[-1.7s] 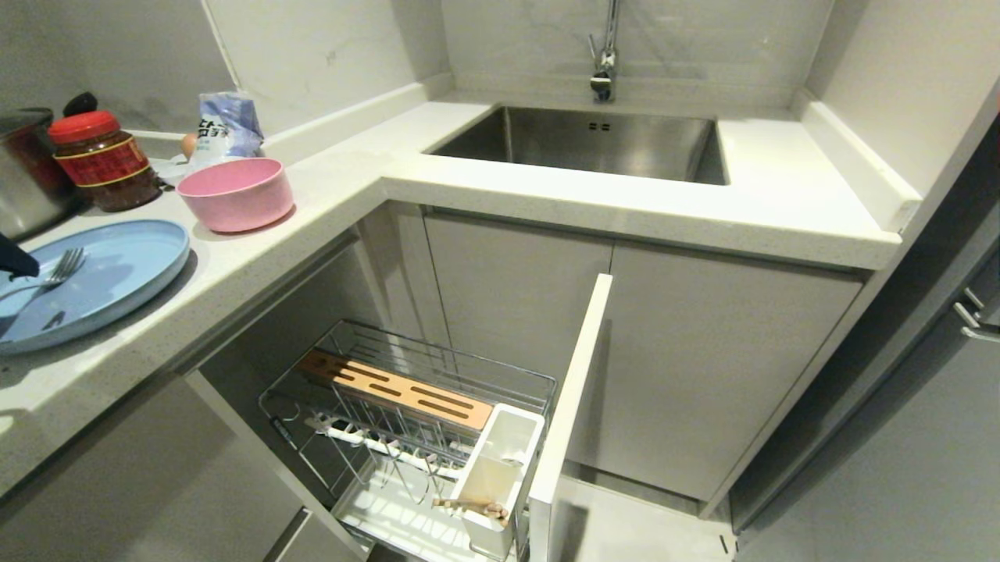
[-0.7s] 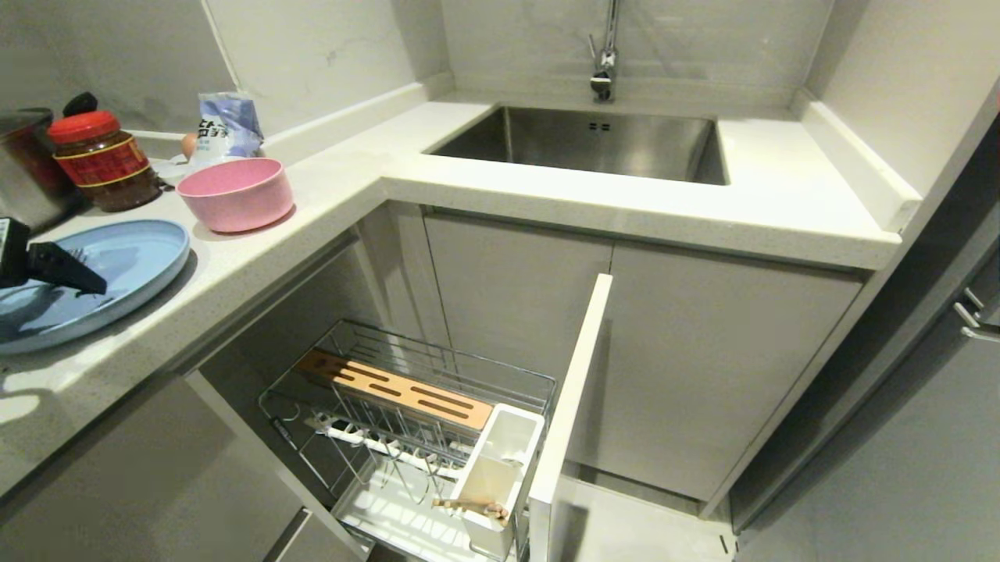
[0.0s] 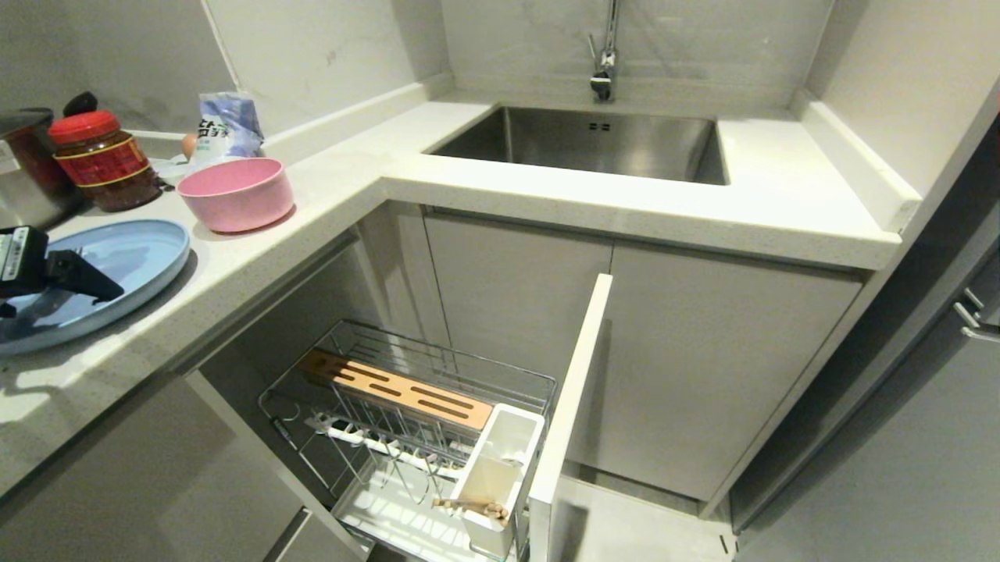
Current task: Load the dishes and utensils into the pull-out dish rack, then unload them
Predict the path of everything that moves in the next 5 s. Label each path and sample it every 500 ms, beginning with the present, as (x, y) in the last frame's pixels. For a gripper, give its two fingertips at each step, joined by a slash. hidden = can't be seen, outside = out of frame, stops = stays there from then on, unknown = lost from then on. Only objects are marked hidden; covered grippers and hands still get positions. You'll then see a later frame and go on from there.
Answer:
metal fork: hidden (58, 293) (60, 289) (65, 243) (152, 264) (312, 368) (419, 430) (458, 453) (479, 461) stops
robot's left gripper: (7, 315)/(121, 305) (32, 315)/(91, 309) (62, 312)/(64, 312) (44, 262)/(47, 262) (195, 220)/(197, 219) (376, 353)/(378, 352) (436, 438)/(439, 437) (465, 466)/(467, 465) (489, 465)/(491, 465) stops

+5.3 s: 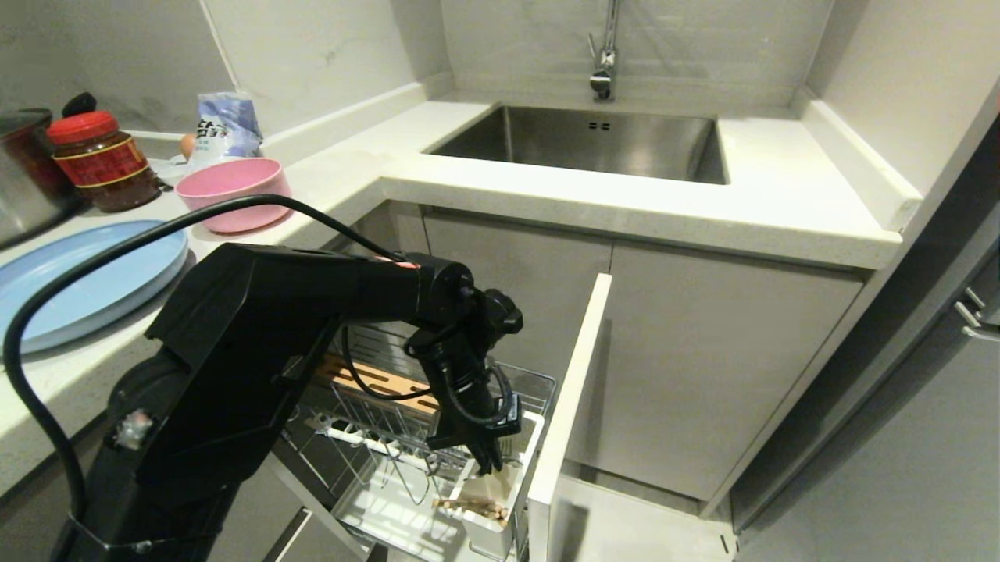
robot's left gripper: (494, 470)/(495, 470) (486, 473)/(502, 470) (467, 475)/(520, 467) (447, 465)/(517, 456) (439, 439)/(492, 433) (432, 390)/(433, 389) (331, 292)/(333, 292) (145, 127)/(147, 127) (127, 129)/(200, 123) (206, 172)/(293, 176) (223, 182)/(309, 185)

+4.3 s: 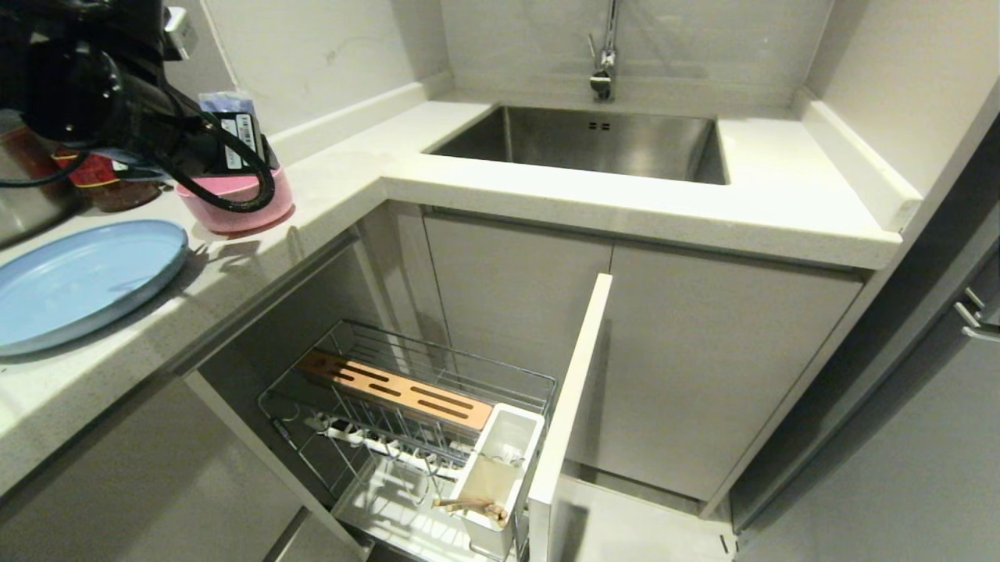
pink bowl: (236, 195) (226, 197) (216, 199) (203, 197) (153, 127) (206, 131) (299, 169) (392, 244) (437, 297) (451, 326) (455, 341)
robot's left gripper: (189, 167)/(275, 169) (217, 175)/(305, 180) (230, 193)/(304, 194) (268, 188)/(271, 188) (230, 121)/(235, 121) (232, 29)/(237, 26) (311, 106)/(313, 101) (398, 196)/(399, 193) (440, 259)/(441, 256) (454, 286)/(455, 284) (457, 314)/(458, 311)

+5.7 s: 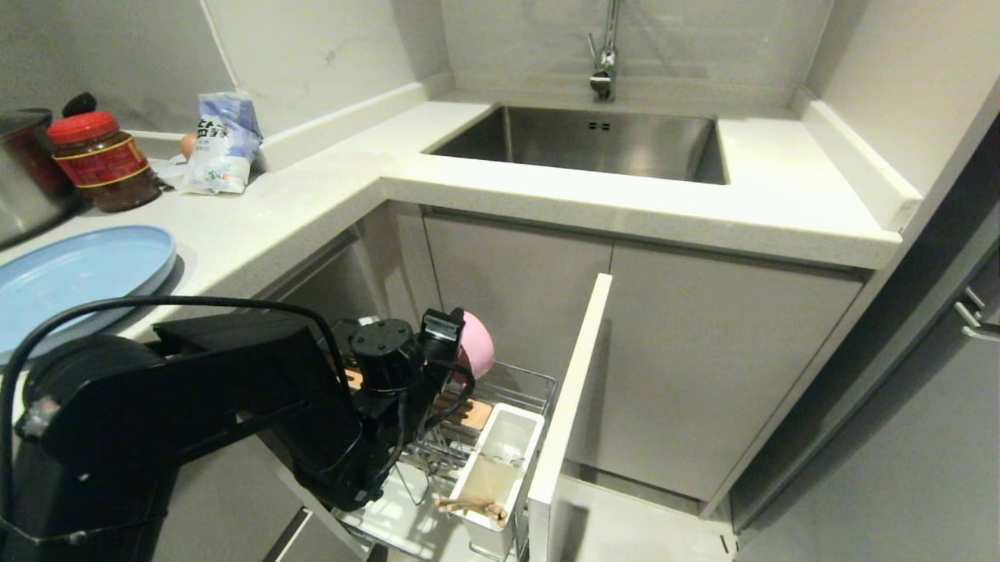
pink bowl: (459, 347) (464, 354) (464, 354) (458, 360) (466, 368) (462, 366) stops
robot's left gripper: (460, 317)/(461, 315) (464, 325)/(465, 323) (463, 326)/(464, 324) (465, 330)/(467, 320) (461, 342)/(470, 306) (447, 350)/(466, 299) (431, 370)/(463, 312) (439, 365)/(462, 325) (423, 262)/(424, 261) (225, 72)/(227, 71) (33, 124)/(35, 124)

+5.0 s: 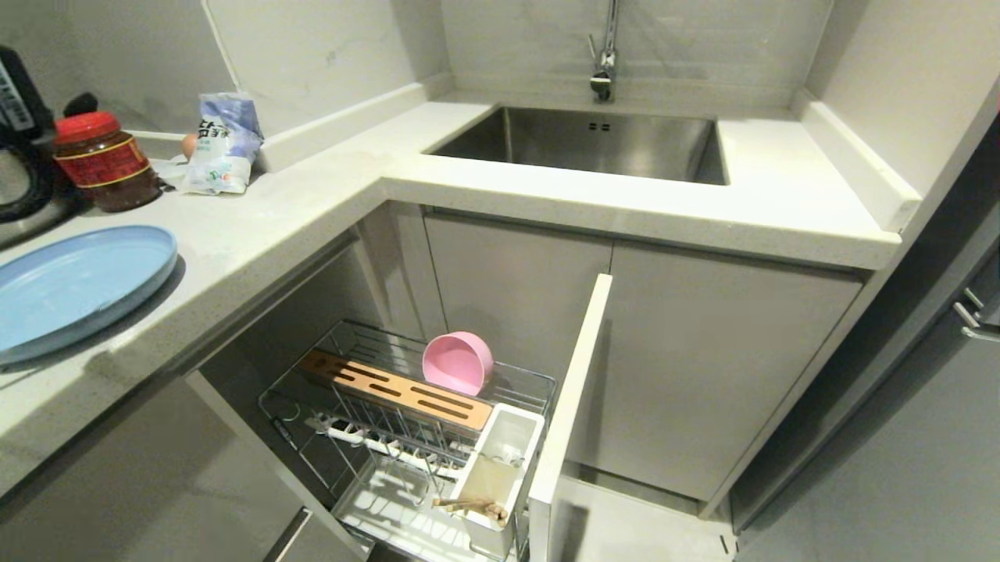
blue plate: (64, 292) (64, 292) (64, 292) (64, 292) (61, 290) (57, 289) (51, 287) (31, 289) hidden (95, 167) (291, 175)
robot's left gripper: (33, 124)/(35, 124) (23, 178)/(90, 163) (61, 229)/(168, 211) (88, 258)/(203, 239) (100, 266)/(216, 245) (125, 266)/(203, 252) (163, 257)/(168, 256) (132, 224)/(137, 223) (7, 104)/(12, 102) (93, 9)/(97, 6) (278, 12)/(281, 8)

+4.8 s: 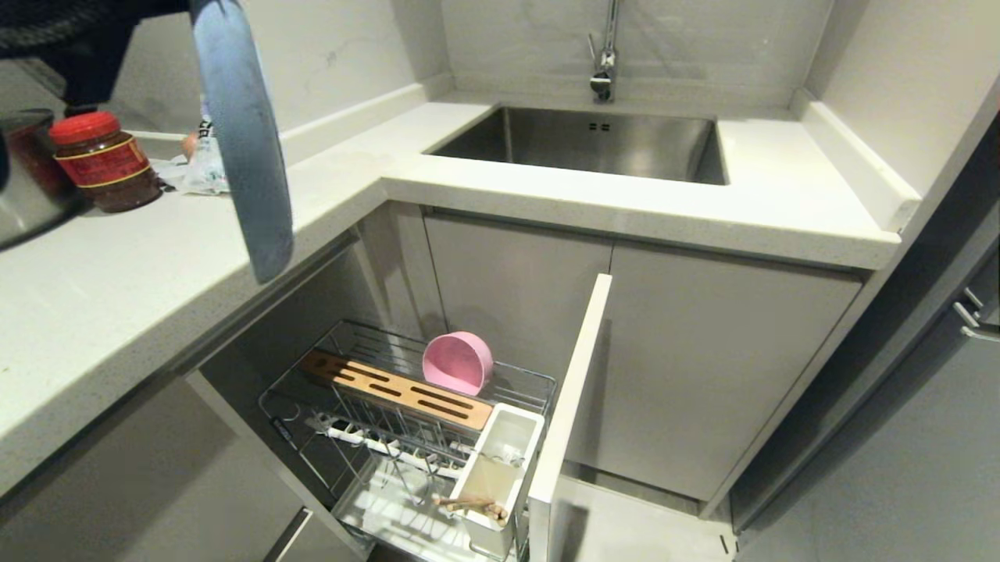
blue plate: (244, 137) (361, 233) (384, 319) (397, 368) (403, 387) (403, 396) (404, 404) (404, 412) stops
robot's left gripper: outside (350, 121)/(352, 118) (369, 227)/(370, 224) (393, 283)/(394, 281) (404, 322)/(406, 321) (414, 343)/(415, 341) (415, 355)/(416, 354) (417, 361)/(418, 359) (403, 378)/(429, 345) (381, 387)/(426, 339) (363, 334)/(366, 332)

